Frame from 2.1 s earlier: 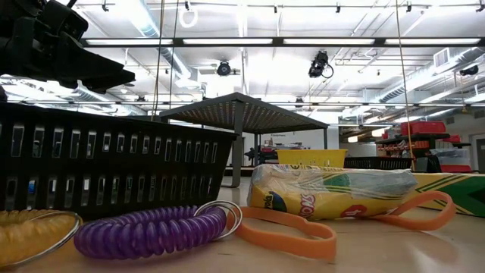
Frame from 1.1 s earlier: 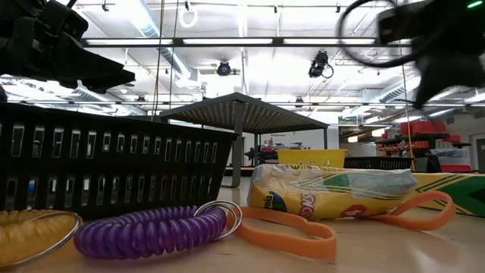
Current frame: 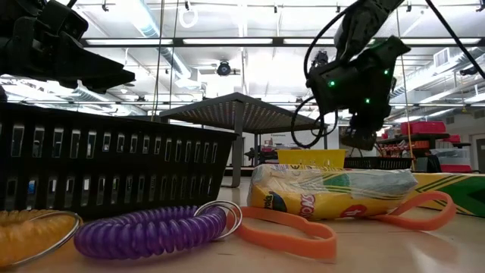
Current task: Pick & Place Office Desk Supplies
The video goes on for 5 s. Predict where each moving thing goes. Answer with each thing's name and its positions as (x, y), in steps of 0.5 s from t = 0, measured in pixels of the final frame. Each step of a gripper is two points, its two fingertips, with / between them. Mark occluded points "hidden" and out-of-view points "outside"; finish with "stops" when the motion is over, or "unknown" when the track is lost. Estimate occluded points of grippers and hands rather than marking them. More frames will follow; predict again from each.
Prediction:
orange rubber band: (415, 212) (415, 212) (415, 212) (415, 212) (415, 212) (415, 212) (415, 212) (415, 212) (417, 213) (420, 215) (424, 218)
robot's right gripper: (369, 135)/(369, 135) (373, 142)/(374, 138) (370, 146)/(377, 132) (363, 121)/(370, 108) (347, 100)/(353, 87) (373, 128)/(365, 120) (388, 62)/(363, 86) (474, 116)/(434, 140) (429, 152)/(409, 167) (432, 198)/(410, 204) (432, 216)/(430, 216)

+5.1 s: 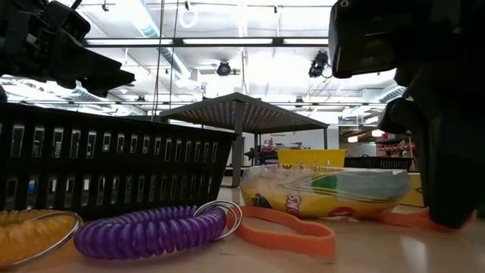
orange rubber band: (424, 218) (391, 174) (358, 129) (322, 95) (328, 93) (363, 116) (385, 144) (382, 151) (375, 149) hidden hidden
orange rubber band: (282, 231) (290, 230) (297, 229) (302, 228) stops
robot's right gripper: (440, 217)/(439, 217) (408, 113)/(408, 113) (385, 89)/(385, 89) (326, 80)/(326, 80) (315, 76)/(315, 76) (372, 100)/(372, 100) (401, 138)/(401, 138) (378, 131)/(378, 131) (373, 128)/(373, 128) (355, 121)/(355, 121) (355, 122)/(355, 122)

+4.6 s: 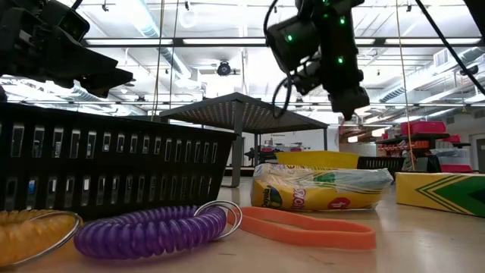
robot's left gripper: (133, 77)/(118, 67) (133, 82)/(118, 72) (133, 85)/(118, 75) (133, 85)/(118, 75) (133, 85)/(118, 75) (133, 85)/(118, 75) (133, 85)/(118, 75) (134, 82)/(119, 72) (123, 88)/(97, 80) (130, 152)/(103, 153) (142, 179)/(122, 182)
robot's right gripper: (349, 117)/(349, 117) (359, 124)/(359, 124) (379, 132)/(379, 132) (383, 137)/(379, 129) (380, 133)/(376, 123) (376, 118)/(362, 121) (341, 33)/(312, 67) (361, 119)/(313, 141) (359, 124)/(328, 123) (332, 100)/(313, 94) (336, 101)/(316, 94)

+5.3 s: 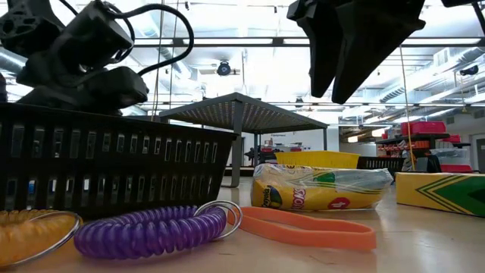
green rubber band: hidden hidden (158, 108) (180, 65) (183, 57) (184, 59) (204, 64) (266, 80) (337, 96) (348, 113) (358, 130)
robot's left gripper: (135, 182)/(122, 182) (140, 166)/(140, 166) (173, 100)/(173, 100) (189, 52)/(189, 52) (192, 41)/(192, 41) (191, 39)/(191, 39) (182, 45)/(174, 40) (183, 73)/(162, 63) stops
robot's right gripper: (337, 101)/(317, 94) (339, 101)/(319, 95) (293, 89)/(284, 83) (217, 57)/(227, 54) (187, 45)/(202, 49) (191, 49)/(192, 49) (209, 65)/(209, 65) (281, 80)/(281, 80) (346, 98)/(346, 98) (375, 125)/(375, 125) (370, 128)/(370, 128)

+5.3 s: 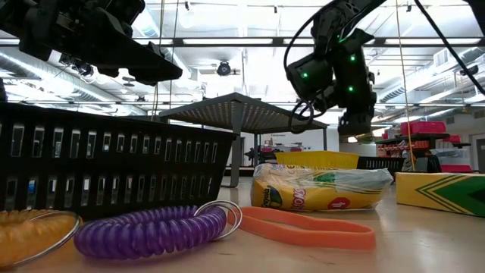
orange rubber band: (302, 228) (302, 228) (302, 228) (302, 228) (302, 228) (302, 228) (302, 228) (310, 204) (319, 178) (325, 168) (331, 157)
robot's right gripper: (367, 131)/(367, 129) (370, 139)/(371, 127) (382, 143)/(381, 132) (387, 144)/(370, 151) (348, 93)/(314, 114) (366, 202)/(301, 185) (370, 247)/(314, 221) (354, 246)/(352, 245) (353, 68)/(352, 68) (342, 67)/(342, 67) (333, 128)/(333, 128)

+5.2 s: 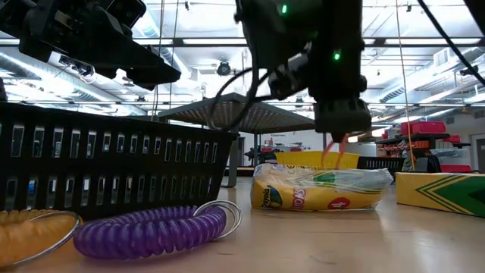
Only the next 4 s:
robot's right gripper: (339, 139)/(339, 139) (378, 161)/(378, 161) (402, 140)/(402, 140) (385, 122)/(385, 122) (369, 134)/(369, 134) (371, 139)/(372, 136) (368, 143)/(373, 131) (374, 132)/(373, 123) (415, 162)/(404, 156)

